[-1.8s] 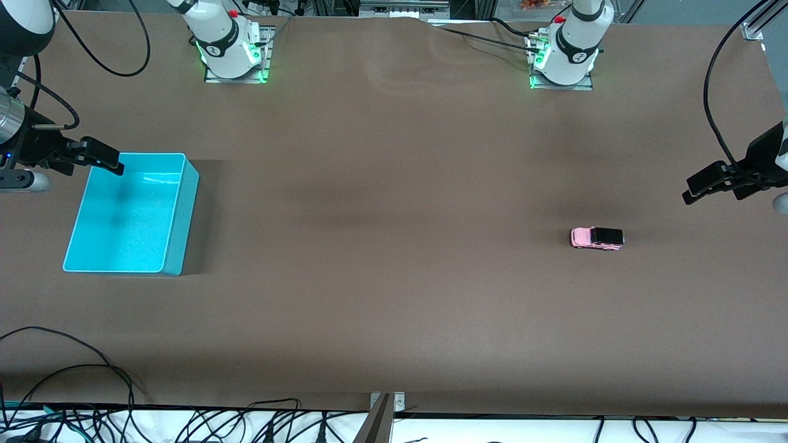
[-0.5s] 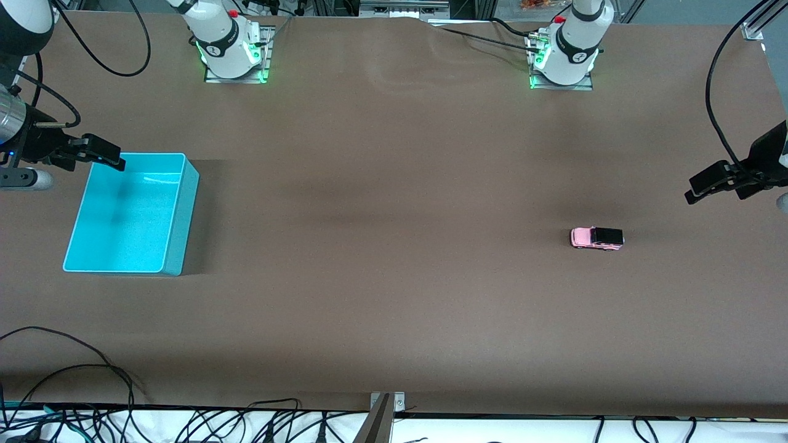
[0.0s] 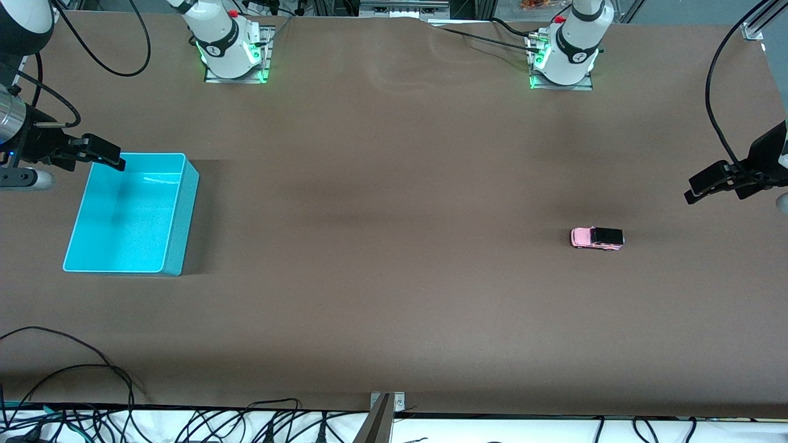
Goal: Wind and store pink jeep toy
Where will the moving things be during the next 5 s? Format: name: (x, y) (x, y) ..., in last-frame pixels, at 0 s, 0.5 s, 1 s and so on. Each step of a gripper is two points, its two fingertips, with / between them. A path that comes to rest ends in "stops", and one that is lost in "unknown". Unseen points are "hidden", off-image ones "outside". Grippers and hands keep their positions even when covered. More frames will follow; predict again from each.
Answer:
robot's left gripper: (689, 199)/(736, 194) (687, 197)/(734, 194) (676, 193)/(724, 190) (675, 192)/(722, 189) (674, 192)/(720, 189) (670, 191)/(717, 188) (666, 195)/(711, 190) (655, 214)/(687, 188) (638, 230)/(652, 193) (615, 231)/(621, 196) (614, 241)/(614, 208)

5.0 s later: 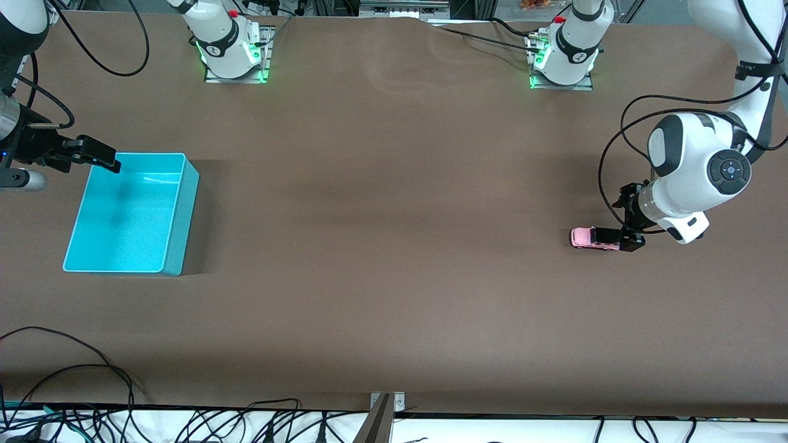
pink toy jeep: (597, 239) (597, 239) (597, 239) (597, 239) (592, 242) (558, 242) (552, 240) (545, 237) (581, 241) (603, 241) (622, 241)
robot's left gripper: (614, 241)/(614, 208) (616, 255)/(609, 223) (608, 256)/(602, 226) (601, 247)/(599, 230) (595, 251)/(594, 234) (561, 249)/(558, 232) (539, 243)/(537, 226) (550, 244)/(548, 227) (587, 247)/(584, 231) (616, 248)/(613, 231) (633, 249)/(631, 232)

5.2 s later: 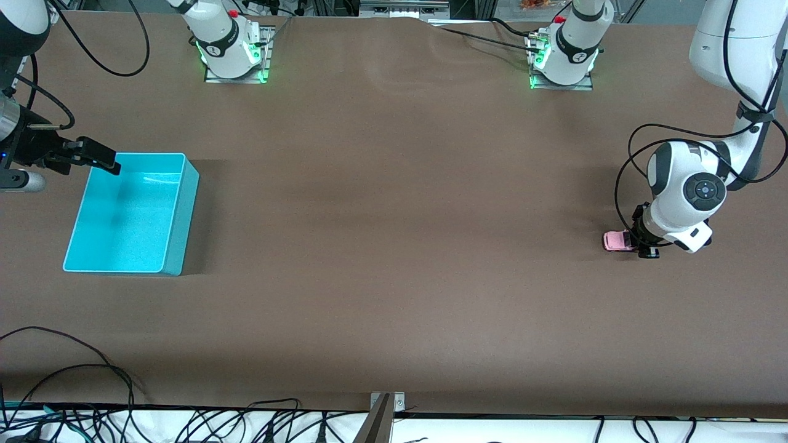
pink toy jeep: (629, 241) (614, 241) (563, 240) (479, 237) (378, 233) (263, 228) (212, 225) stops
robot's left gripper: (634, 249)/(631, 232) (652, 259)/(647, 228) (678, 255)/(681, 221) (704, 251)/(728, 220) (698, 235)/(740, 221) (678, 214)/(725, 212) (666, 194)/(712, 193) stops
robot's right gripper: (71, 170)/(116, 170) (71, 170)/(116, 170) (71, 170)/(116, 170) (71, 170)/(116, 170) (71, 170)/(116, 170) (71, 170)/(116, 170) (71, 170)/(116, 170) (69, 173)/(115, 173) (82, 178)/(127, 177) (88, 179)/(133, 177) (91, 181)/(136, 180)

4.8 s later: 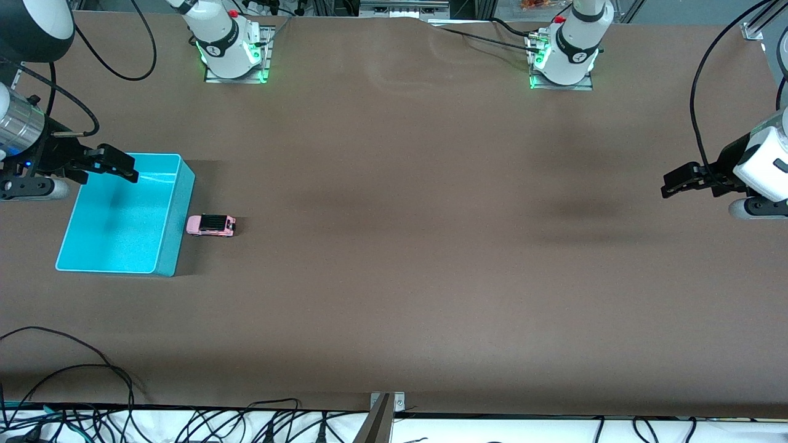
pink toy jeep: (211, 225) (211, 225) (211, 225) (211, 225) (211, 225) (211, 225) (211, 225) (211, 225) (211, 228) (201, 222) (185, 214)
robot's right gripper: (88, 179)/(134, 178) (107, 182)/(149, 182) (145, 192)/(182, 192) (180, 192)/(213, 191) (192, 191)/(218, 204) (200, 203)/(217, 224) (209, 209)/(218, 234) (208, 211)/(215, 236) (213, 220)/(217, 235) (207, 214)/(213, 230) (177, 202)/(190, 215)

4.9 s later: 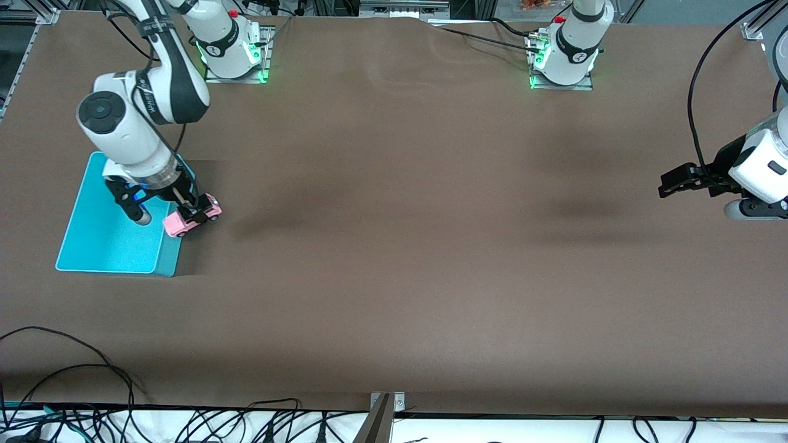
pink toy jeep: (192, 215) (159, 211) (126, 207) (120, 204) (119, 202) (133, 201) stops
robot's right gripper: (190, 205)/(201, 219) (128, 198)/(145, 207) (119, 197)/(138, 203) (111, 194)/(129, 199) (114, 193)/(132, 198) (128, 193)/(145, 197) (119, 189)/(148, 197) (94, 174)/(127, 182) (95, 167)/(133, 175) (94, 147)/(134, 155) (94, 145)/(138, 150)

